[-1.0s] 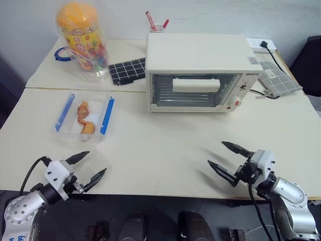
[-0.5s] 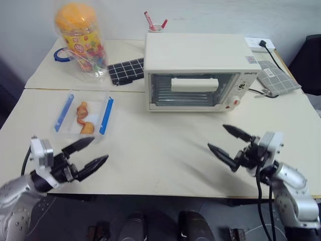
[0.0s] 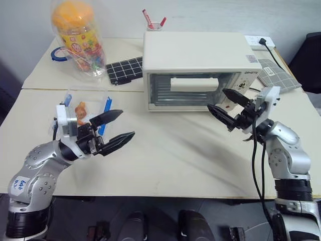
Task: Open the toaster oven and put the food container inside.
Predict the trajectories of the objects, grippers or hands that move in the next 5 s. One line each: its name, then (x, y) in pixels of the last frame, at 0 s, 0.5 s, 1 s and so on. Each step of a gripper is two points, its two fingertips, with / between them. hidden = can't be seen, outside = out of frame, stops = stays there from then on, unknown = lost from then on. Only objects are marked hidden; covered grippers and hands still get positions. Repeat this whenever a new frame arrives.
glass toaster oven door with white handle: (191, 91) (190, 94) (194, 115) (198, 122) (190, 130) stops
clear food container with blue clips holding chicken: (85, 115) (85, 115) (85, 115) (85, 115) (85, 115) (85, 115) (85, 115) (87, 114) (86, 114) (78, 111) (137, 120)
left gripper: (123, 111)/(135, 132) (126, 114)/(139, 133) (142, 86)/(149, 94) (166, 111)/(166, 113) (168, 133)/(170, 137) (46, 133)/(69, 143) (62, 138)/(68, 143) (82, 121)/(84, 124) (79, 126)/(81, 128) (57, 120)/(59, 123) (110, 114)/(110, 117)
right gripper: (222, 89)/(207, 105) (215, 91)/(200, 109) (217, 127)/(205, 150) (224, 141)/(210, 163) (253, 149)/(234, 168) (199, 128)/(188, 156) (195, 134)/(189, 164) (197, 137)/(191, 166) (200, 140)/(192, 168) (201, 139)/(193, 167) (223, 140)/(209, 164)

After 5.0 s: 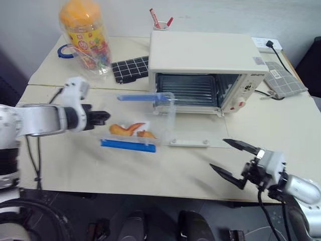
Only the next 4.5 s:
glass toaster oven door with white handle: (190, 130) (190, 130) (190, 130) (190, 130) (190, 130) (190, 130) (190, 130) (190, 130) (190, 128) (190, 97)
clear food container with blue clips holding chicken: (137, 120) (184, 121) (196, 119) (193, 122) (195, 120) (196, 107) (193, 92) (191, 90) stops
left gripper: (110, 114)/(110, 117) (156, 112)/(156, 115) (171, 108)/(171, 110) (154, 95)/(154, 99) (143, 143)/(143, 145) (174, 128)/(174, 130) (174, 108)/(174, 110) (141, 117)/(142, 122) (116, 119)/(122, 137) (113, 110)/(121, 129)
right gripper: (223, 140)/(209, 164) (257, 143)/(232, 163) (260, 146)/(232, 163) (254, 149)/(230, 169) (212, 158)/(210, 162) (217, 127)/(217, 129) (214, 104)/(213, 106) (230, 126)/(230, 128) (219, 139)/(218, 141) (229, 98)/(228, 101)

